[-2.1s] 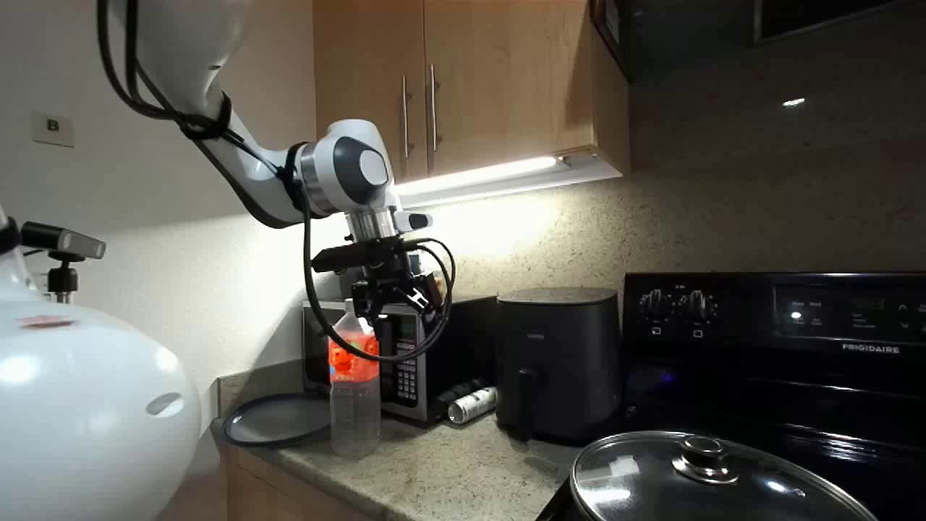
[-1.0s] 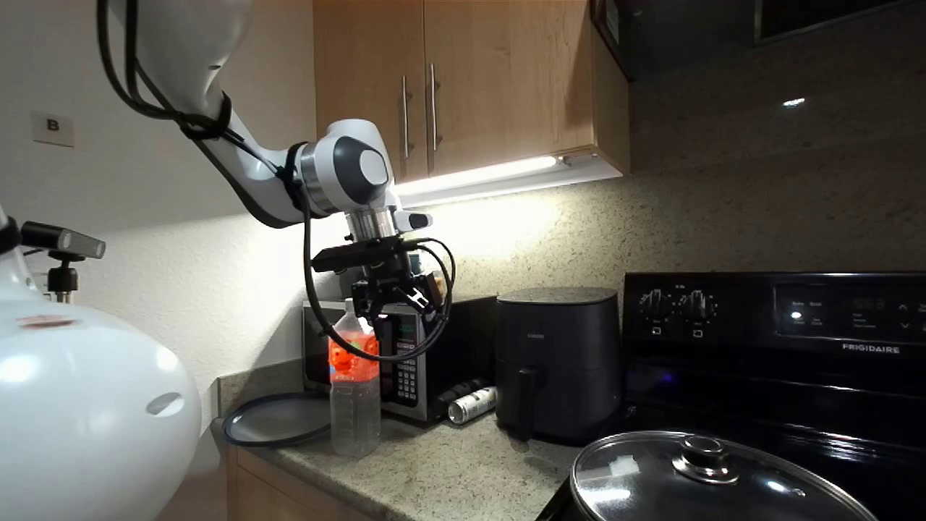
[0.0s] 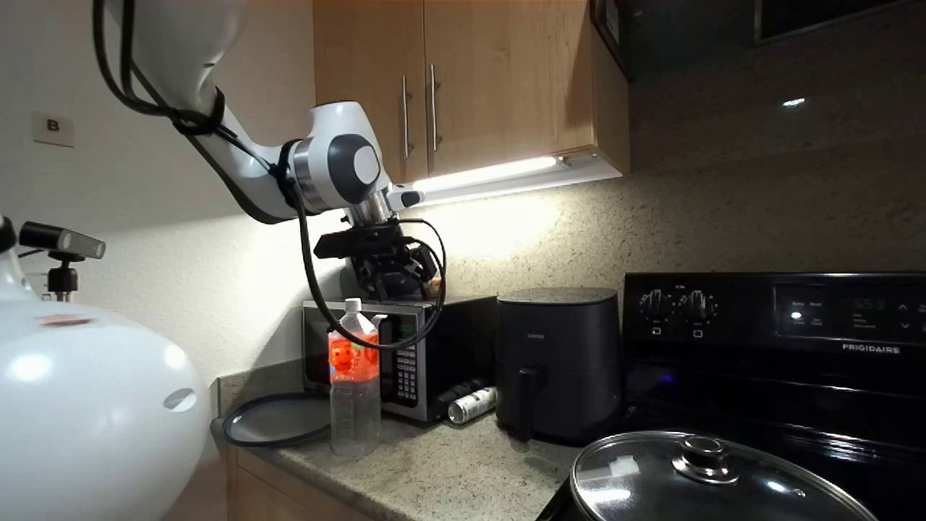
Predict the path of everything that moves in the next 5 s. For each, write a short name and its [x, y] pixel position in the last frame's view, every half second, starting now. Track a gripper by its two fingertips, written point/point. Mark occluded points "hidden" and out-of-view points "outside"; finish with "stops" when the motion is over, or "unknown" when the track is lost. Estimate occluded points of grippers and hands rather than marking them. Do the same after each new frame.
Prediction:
gripper: [426, 299]/[386, 301] [423, 284]/[384, 284] [400, 260]/[365, 255] [400, 261]/[366, 255] [414, 253]/[383, 244] [422, 251]/[391, 242] [437, 250]/[407, 242] [444, 255]/[415, 247] [443, 252]/[414, 244] [430, 258]/[402, 250] [421, 259]/[402, 253]

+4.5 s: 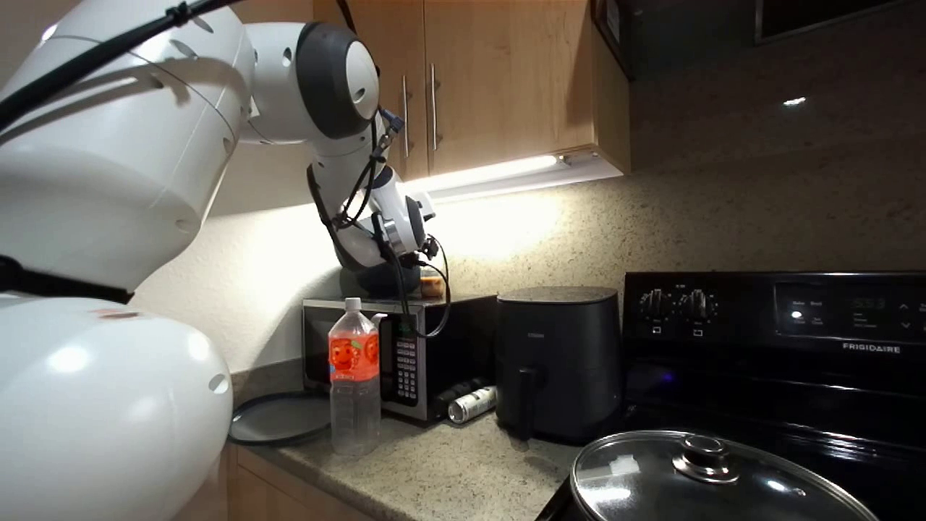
gripper: [430, 258]/[401, 250] [421, 258]/[402, 253] [413, 254]/[409, 253] [418, 254]/[410, 251] [429, 256]/[411, 251] [450, 254]/[422, 248] [428, 260]/[400, 252] [433, 254]/[406, 247] [437, 258]/[409, 251] [437, 250]/[410, 244] [434, 247]/[418, 242]

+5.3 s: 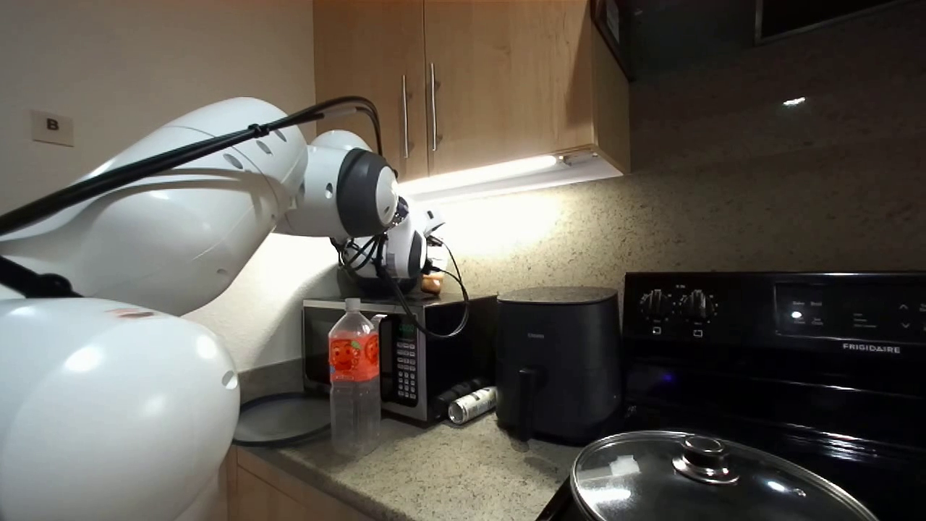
gripper: [431, 244]/[424, 241] [434, 250]/[422, 246] [436, 251]/[412, 242] [450, 250]/[424, 243] [470, 246]/[444, 242] [462, 252]/[436, 248] [449, 256]/[423, 251] [427, 254]/[400, 246] [420, 252]/[393, 243] [436, 243]/[408, 236] [433, 244]/[406, 238]

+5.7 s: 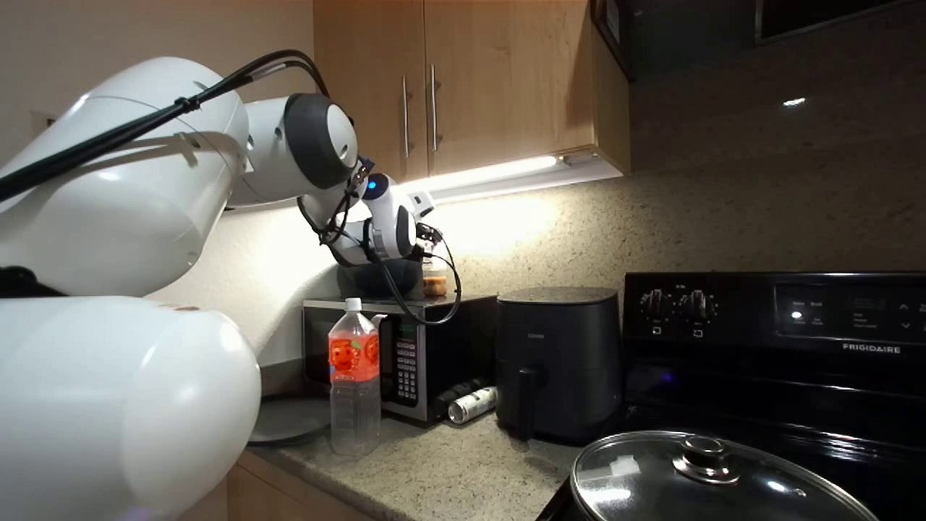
gripper: [435, 242]/[408, 237] [436, 242]/[418, 239] [435, 241]/[427, 239] [439, 232]/[418, 230] [439, 223]/[412, 224] [439, 236]/[413, 236] [439, 236]/[416, 235] [437, 235]/[426, 234] [433, 233]/[433, 233] [429, 231]/[426, 231] [436, 232]/[420, 231]

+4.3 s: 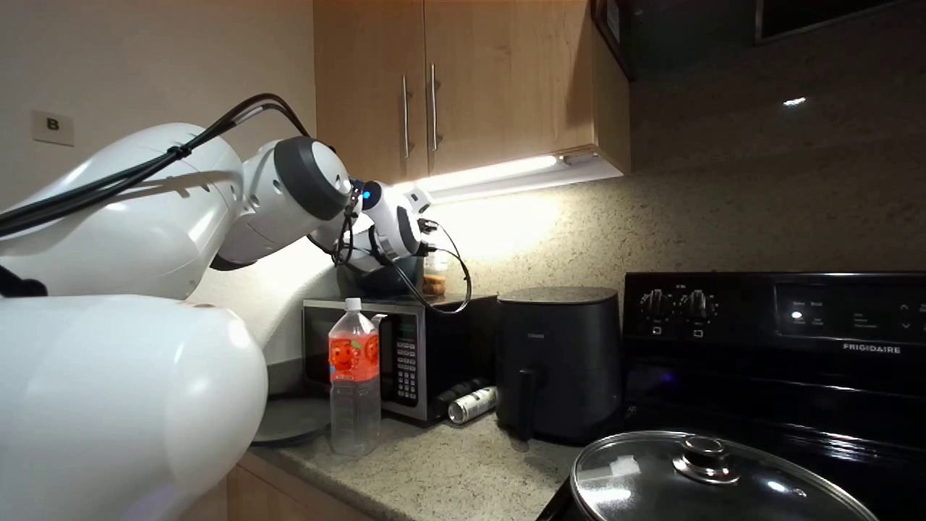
gripper: [429, 232]/[428, 232] [433, 233]/[421, 232] [443, 227]/[420, 228] [442, 233]/[416, 233] [438, 241]/[412, 239] [440, 239]/[414, 237] [440, 236]/[424, 235] [432, 232]/[429, 232] [434, 233]/[427, 233] [443, 233]/[423, 232] [448, 230]/[423, 231]

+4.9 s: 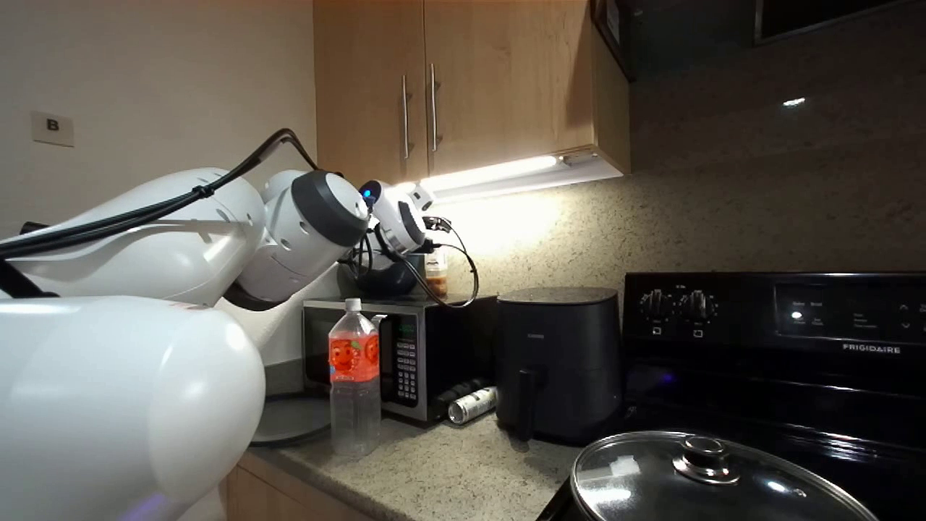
small clear bottle with amber liquid: [435, 271] [435, 271] [435, 271] [437, 271] [437, 271] [435, 265] [444, 260] [458, 256] [469, 253] [495, 260] [521, 271]
gripper: [448, 230]/[423, 231] [446, 230]/[421, 231] [448, 241]/[423, 238] [445, 241]/[428, 238] [442, 240]/[430, 238] [442, 241]/[430, 238] [451, 231]/[439, 228] [485, 228]/[473, 226] [491, 223]/[480, 219] [501, 236]/[491, 232] [534, 244]/[524, 241]

